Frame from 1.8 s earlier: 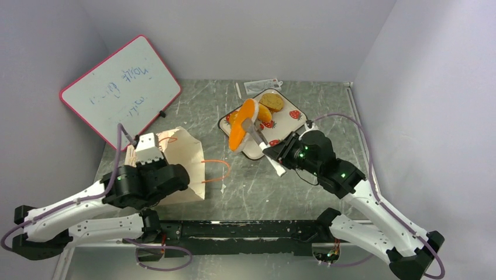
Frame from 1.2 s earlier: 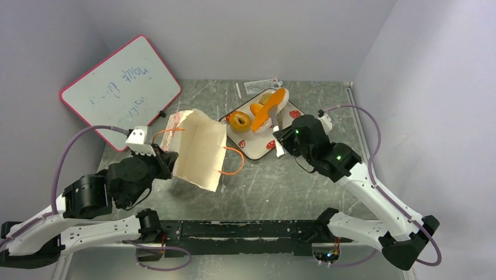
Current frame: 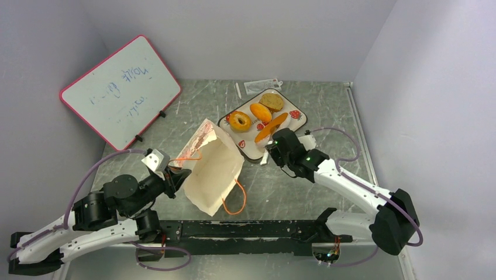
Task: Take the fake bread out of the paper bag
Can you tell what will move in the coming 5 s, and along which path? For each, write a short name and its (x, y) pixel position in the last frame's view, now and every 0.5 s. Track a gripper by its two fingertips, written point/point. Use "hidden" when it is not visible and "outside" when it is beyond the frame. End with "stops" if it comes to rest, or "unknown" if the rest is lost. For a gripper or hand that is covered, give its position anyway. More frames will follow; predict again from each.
paper bag with orange handles: (209, 166) (208, 167) (203, 163) (199, 160) (203, 146) (204, 137) (208, 133) (218, 132) (227, 131) (217, 122) (209, 122)
metal tongs with white handle: (270, 145) (265, 150) (268, 152) (271, 150) (276, 144) (279, 139) (279, 136) hidden hidden hidden hidden
robot's left gripper: (191, 169)/(192, 169) (190, 169)/(191, 170) (186, 166)/(187, 167) (182, 163)/(183, 164) (185, 149)/(185, 149) (183, 141)/(184, 141) (178, 142)/(179, 142) (187, 151)/(187, 150) (209, 137)/(209, 136) (180, 83)/(180, 82) (175, 90)/(175, 90)
robot's right gripper: (268, 147)/(271, 152) (263, 149)/(267, 155) (266, 150)/(271, 158) (269, 150)/(274, 158) (272, 146)/(278, 154) (279, 142)/(285, 149) (277, 133)/(284, 136) (288, 134)/(294, 136) (303, 134)/(308, 136) (312, 129)/(317, 132) (315, 127)/(320, 130)

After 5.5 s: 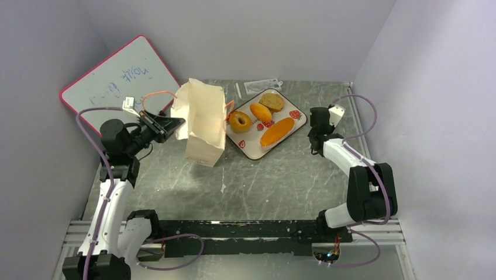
paper bag with orange handles: (201, 122) (198, 123) (197, 126) (196, 131) (195, 133) (195, 135) (194, 136) (192, 137) (188, 138) stops
robot's left gripper: (183, 120)/(183, 120) (182, 125)/(182, 125) (179, 130)/(179, 129) (177, 133)/(177, 132) (176, 135)/(176, 134) (177, 137)/(177, 136) (175, 136)/(176, 129) (168, 135)/(172, 122) (153, 133)/(164, 117) (134, 136)/(148, 118) (92, 134)/(109, 110)
robot's right gripper: (317, 132)/(322, 135) (316, 136)/(321, 139) (313, 141)/(320, 145) (311, 138)/(323, 144) (295, 121)/(309, 126) (246, 126)/(260, 127) (223, 135)/(237, 135) (217, 139)/(231, 138) (216, 139)/(230, 137) (214, 138)/(227, 136) (222, 135)/(236, 133)

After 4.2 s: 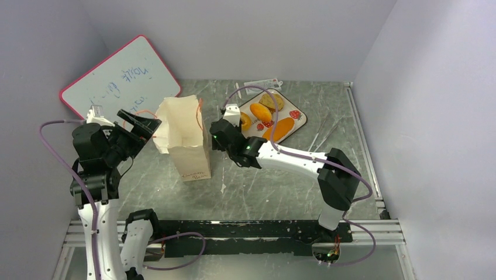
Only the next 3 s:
robot's left gripper: (147, 137)/(159, 120) (125, 137)/(140, 117) (89, 135)/(106, 111) (100, 134)/(119, 115) (85, 123)/(108, 106) (88, 82)/(108, 70) (118, 105)/(137, 102)
robot's right gripper: (215, 138)/(228, 136) (214, 138)/(228, 136) (238, 122)/(253, 121) (292, 111)/(312, 116) (294, 115)/(316, 121) (292, 117)/(312, 122) (295, 121)/(317, 127)

